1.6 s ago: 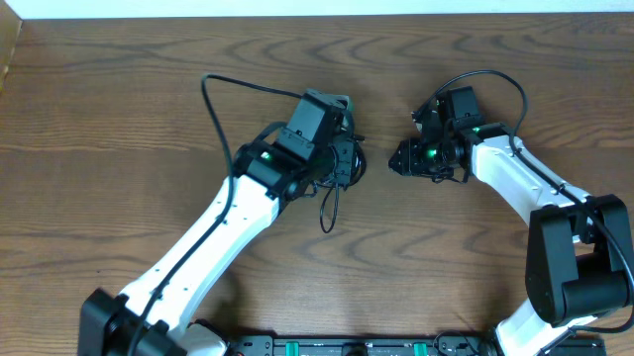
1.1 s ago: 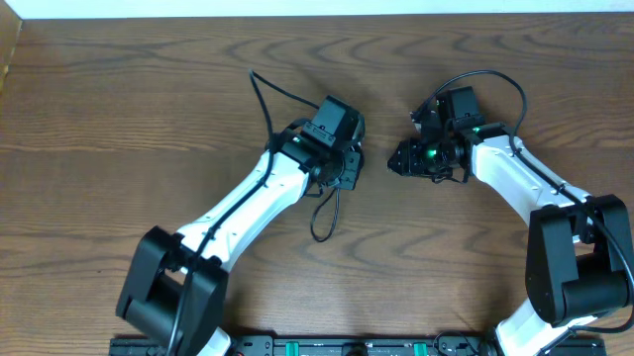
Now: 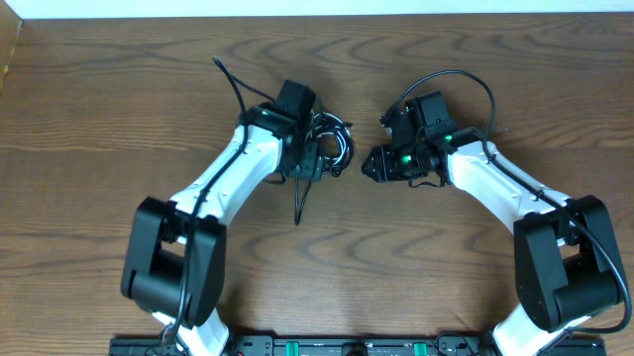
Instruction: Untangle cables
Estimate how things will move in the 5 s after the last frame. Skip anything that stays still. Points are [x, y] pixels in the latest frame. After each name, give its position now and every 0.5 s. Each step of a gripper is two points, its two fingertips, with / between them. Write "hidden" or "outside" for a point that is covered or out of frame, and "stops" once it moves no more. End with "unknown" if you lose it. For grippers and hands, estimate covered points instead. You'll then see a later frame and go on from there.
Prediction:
black cable: [321, 160] [320, 163] [317, 163] [312, 158] [313, 157] [313, 159] [316, 160] [323, 156] [327, 155] [330, 156] [333, 153]
white cable: [331, 141] hidden hidden hidden [322, 136] [323, 134] [329, 130] [340, 127] [350, 131] [355, 135] [355, 130]
robot's left gripper: [282, 161]/[318, 169] [312, 127]/[340, 135] [342, 149]/[366, 161] [351, 150]/[370, 159] [352, 150]/[361, 154] [353, 151]/[355, 152] [353, 119]/[355, 120] [336, 105]/[337, 105] [349, 116]/[351, 115] [358, 118]/[359, 118] [335, 126]/[337, 126]
robot's right gripper: [364, 169]/[380, 169] [390, 164]/[409, 167] [422, 160]/[443, 167] [422, 160]/[443, 168] [422, 160]/[443, 167] [422, 160]/[443, 167] [415, 159]/[433, 165] [391, 136]/[397, 138] [380, 126]/[386, 134] [354, 131]/[358, 135] [361, 129]/[361, 129]

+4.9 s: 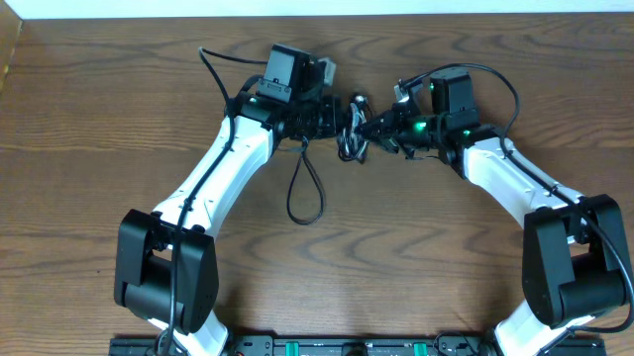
black cable: [331, 152] [341, 157] [351, 162] [362, 166] [367, 172] [372, 173] [373, 173] [376, 172] [379, 156] [384, 154] [391, 160]
white cable: [355, 129] [357, 137] [360, 146] [363, 155] [367, 162] [368, 165] [369, 165] [373, 166] [373, 158] [390, 165] [404, 176]
robot's left gripper: [345, 123]/[347, 123] [324, 134]/[326, 134] [315, 142]/[332, 141] [324, 146]/[342, 143] [339, 166]/[344, 165] [341, 167]/[342, 167] [342, 168]/[344, 168] [348, 170]/[349, 170] [346, 170]/[348, 170] [327, 156]/[343, 149] [333, 156]/[350, 147]
robot's right gripper: [358, 131]/[358, 131] [367, 105]/[367, 105] [374, 134]/[374, 134] [383, 147]/[383, 147] [395, 162]/[395, 162] [374, 151]/[410, 142] [371, 143]/[402, 134] [374, 142]/[374, 142] [378, 114]/[378, 114] [382, 106]/[382, 106] [383, 63]/[383, 63]

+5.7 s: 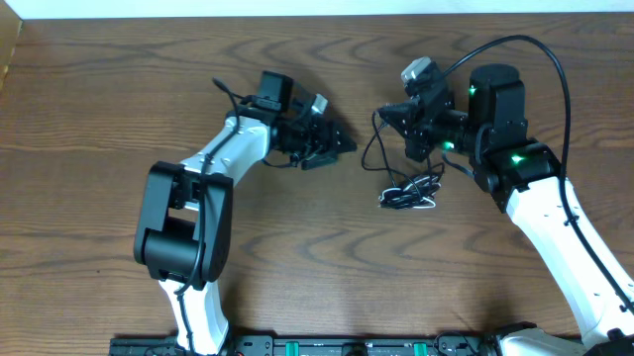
black cable: [402, 175] [417, 205] [422, 218] [419, 231] [417, 236] [417, 237] [417, 237] [416, 237] [407, 231] [392, 217] [383, 209]
white cable: [408, 195] [413, 205] [419, 212] [419, 220] [419, 223] [420, 224] [420, 224] [421, 224] [421, 223] [418, 218] [410, 203]
robot's left gripper: [342, 157]/[360, 148] [350, 163]/[370, 156] [361, 173]/[385, 169] [374, 178]/[395, 179] [371, 179]/[392, 183] [369, 196]/[395, 206] [370, 224]/[397, 236] [381, 231]/[409, 243] [371, 229]/[373, 229] [302, 165]/[303, 165] [299, 205]/[302, 204]
robot's right gripper: [383, 115]/[383, 115] [407, 160]/[407, 160] [433, 182]/[433, 182] [435, 210]/[435, 210] [435, 218]/[435, 218] [434, 217]/[434, 217] [434, 216]/[434, 216] [434, 216]/[434, 216] [433, 216]/[433, 216] [435, 201]/[435, 201] [427, 205]/[427, 205]

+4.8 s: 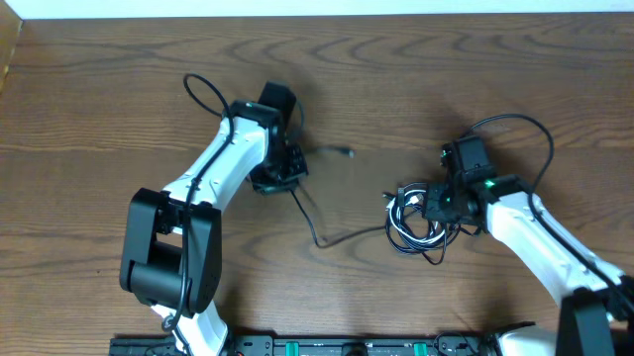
black cable: [386, 216] [378, 200] [378, 186] [381, 186] [389, 182] [389, 181] [389, 173] [385, 168] stops
white cable: [416, 217] [400, 183] [394, 172] [397, 169] [404, 167] [403, 166] [396, 159] [393, 160] [392, 158] stops
robot's left gripper: [295, 190]/[297, 189] [304, 217]/[311, 216] [285, 202]/[323, 197] [310, 149]/[346, 146] [364, 152]/[398, 153] [379, 163]/[395, 162] [376, 160]/[379, 160] [374, 159]/[377, 159] stops
robot's right gripper: [434, 208]/[434, 208] [415, 171]/[415, 171] [399, 147]/[399, 147] [409, 161]/[409, 161] [418, 160]/[418, 160] [415, 157]/[415, 157] [416, 114]/[416, 114] [488, 77]/[488, 77] [445, 125]/[474, 126] [421, 140]/[445, 134] [383, 152]/[398, 142]

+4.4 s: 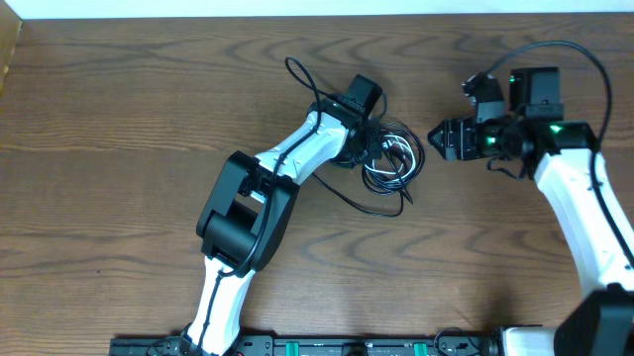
black cable: [381, 169] [382, 168] [383, 166] [384, 165] [393, 165] [401, 165] [406, 167] [406, 169] [406, 170] [417, 169] [424, 173]
robot's right gripper: [429, 137]/[458, 134] [385, 152]/[400, 142] [385, 147]/[385, 147] [403, 102]/[403, 102] [451, 92]/[451, 92] [468, 115]/[468, 115] [515, 136]/[515, 136] [496, 162]/[549, 159] [495, 169]/[546, 176] [533, 104]/[588, 122] [465, 93]/[501, 100]

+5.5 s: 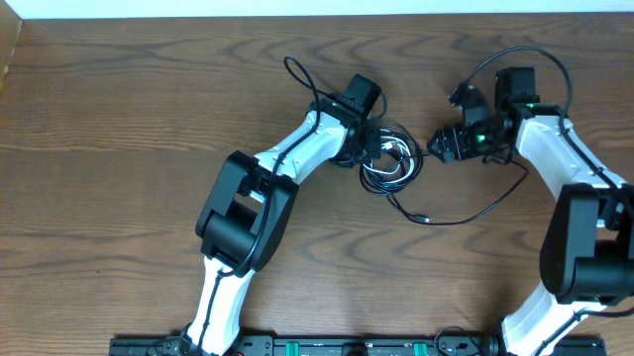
black cable: [424, 173] [422, 173] [414, 172] [411, 173] [424, 170] [434, 169] [434, 175] [431, 183] [428, 193] stops
white cable: [389, 160] [388, 158] [388, 158] [390, 157] [392, 156] [393, 155] [392, 156] [389, 154] [386, 151] [376, 146] [374, 145]
robot's left gripper: [370, 156]/[373, 156] [370, 156]/[372, 156] [369, 156]/[372, 156] [368, 155]/[371, 155] [368, 155]/[371, 155] [368, 155]/[371, 155] [368, 155]/[371, 155] [368, 155]/[371, 155] [363, 143]/[366, 143] [349, 128]/[376, 126] [348, 137]/[355, 136]
robot's right gripper: [429, 149]/[458, 141] [421, 165]/[442, 144] [422, 155]/[422, 155] [431, 110]/[431, 110] [493, 95]/[493, 95] [540, 106]/[540, 106] [570, 122]/[570, 122] [551, 125]/[552, 125] [507, 124]/[559, 127] [430, 129]/[467, 127] [414, 136]/[426, 133]

